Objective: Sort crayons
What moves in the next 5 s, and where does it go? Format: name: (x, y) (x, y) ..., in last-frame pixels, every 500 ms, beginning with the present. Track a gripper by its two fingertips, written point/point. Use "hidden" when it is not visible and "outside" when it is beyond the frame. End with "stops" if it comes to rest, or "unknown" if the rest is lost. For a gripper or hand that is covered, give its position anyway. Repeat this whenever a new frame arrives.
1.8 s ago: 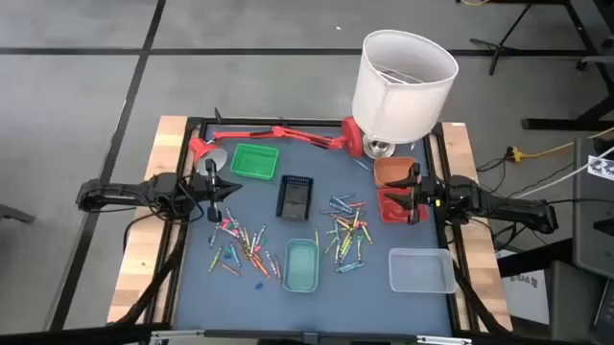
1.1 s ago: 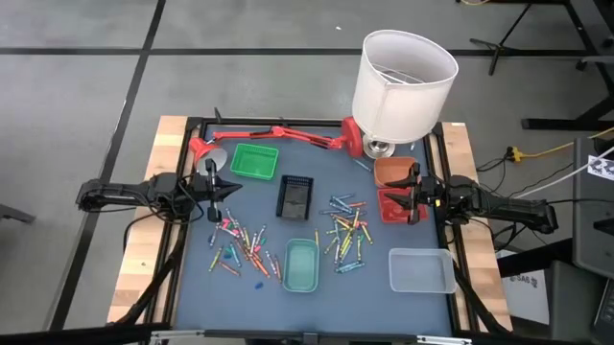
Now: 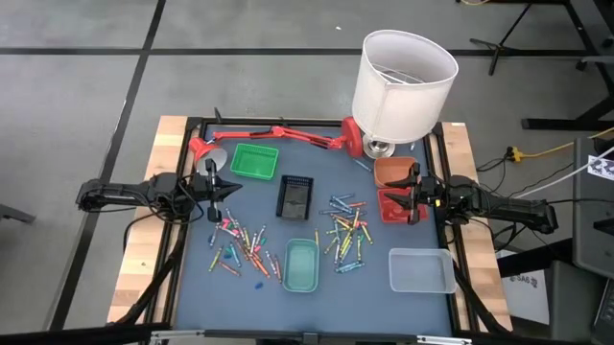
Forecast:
robot's right gripper: (384, 194)/(385, 185) (393, 186)/(392, 177) (379, 180)/(380, 171) (357, 183)/(360, 175) (351, 183)/(355, 175) (353, 176)/(356, 168) (358, 169)/(362, 162) (361, 169)/(366, 162) (361, 171)/(365, 164) (360, 174)/(364, 167) (360, 179)/(364, 174)

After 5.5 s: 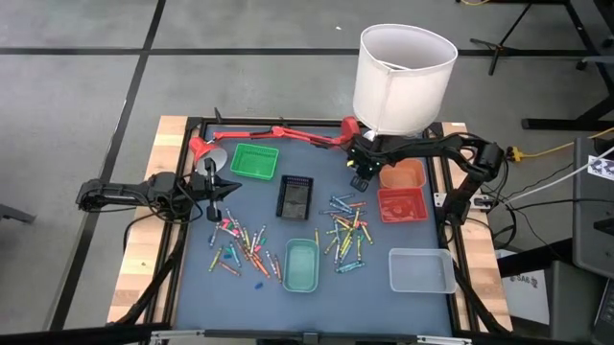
robot's left gripper: (242, 185)/(242, 185) (242, 185)/(242, 185) (242, 185)/(242, 185) (242, 185)/(242, 185) (242, 185)/(242, 185) (242, 185)/(242, 185) (242, 185)/(242, 185) (244, 182)/(245, 189) (255, 190)/(256, 196) (268, 210)/(269, 215) (269, 225)/(271, 228)
robot's right gripper: (361, 179)/(362, 178) (359, 183)/(360, 183) (352, 196)/(353, 195) (370, 206)/(370, 205) (389, 196)/(389, 195) (408, 180)/(408, 178) (405, 179)/(407, 173) (404, 180)/(406, 173) stops

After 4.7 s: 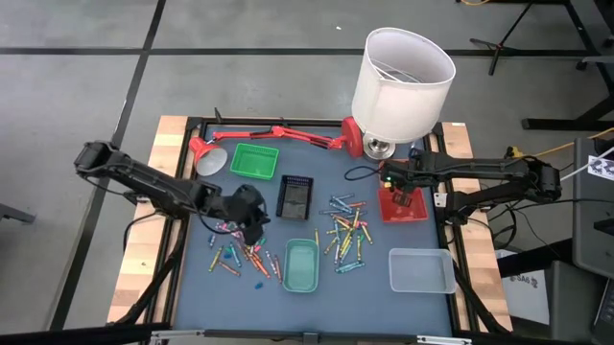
robot's left gripper: (269, 217)/(271, 221) (268, 226)/(270, 230) (267, 228)/(269, 231) (266, 228)/(269, 231) (266, 230)/(268, 233) (265, 233)/(268, 236) (263, 232)/(265, 235) (255, 227)/(258, 229) stops

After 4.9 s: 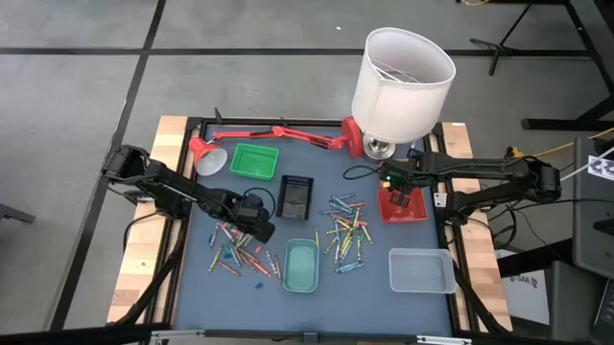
robot's left gripper: (258, 228)/(259, 228) (263, 224)/(264, 224) (282, 194)/(282, 195) (276, 157)/(276, 157) (263, 149)/(264, 150) stops
robot's right gripper: (399, 182)/(402, 175) (400, 182)/(402, 176) (399, 186)/(401, 179) (399, 186)/(401, 179) (397, 191)/(400, 185) (379, 189)/(381, 183) (352, 201)/(352, 194) (343, 207)/(344, 200) stops

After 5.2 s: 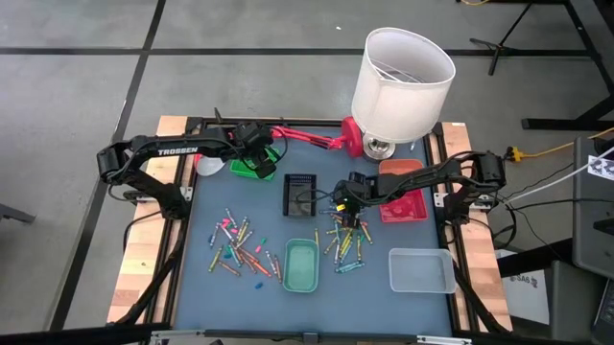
robot's left gripper: (263, 148)/(266, 153) (263, 148)/(266, 153) (264, 148)/(267, 153) (268, 152)/(271, 158) (282, 163)/(284, 168) (285, 202)/(287, 208) (277, 240)/(278, 246) (265, 263)/(264, 270) (267, 262)/(266, 269) (268, 263)/(268, 270) (272, 251)/(272, 258)
robot's right gripper: (342, 204)/(343, 201) (344, 203)/(344, 202) (356, 198)/(356, 197) (394, 176)/(394, 175) (407, 176)/(407, 175) (399, 177)/(400, 174) stops

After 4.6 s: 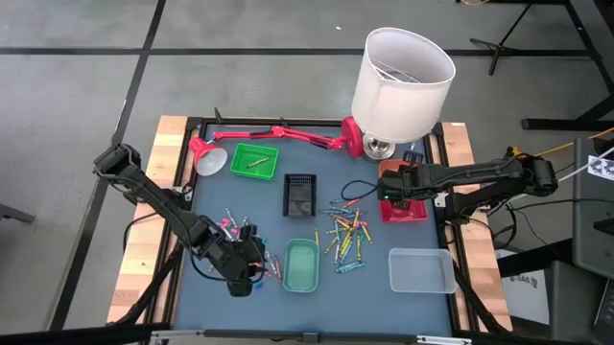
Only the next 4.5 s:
robot's left gripper: (268, 263)/(268, 270) (274, 248)/(273, 255) (272, 257)/(269, 264) (273, 255)/(270, 260) (271, 257)/(269, 261) (270, 258)/(270, 258) (267, 254)/(267, 254) (264, 224)/(264, 225) (263, 185)/(263, 185) (254, 161)/(254, 161)
robot's right gripper: (399, 178)/(401, 172) (399, 179)/(401, 172) (399, 179)/(400, 172) (395, 178)/(397, 172) (395, 178)/(397, 172) (395, 181)/(396, 175) (394, 183)/(396, 176) (381, 191)/(383, 185) (371, 191)/(373, 185) (367, 191)/(369, 184)

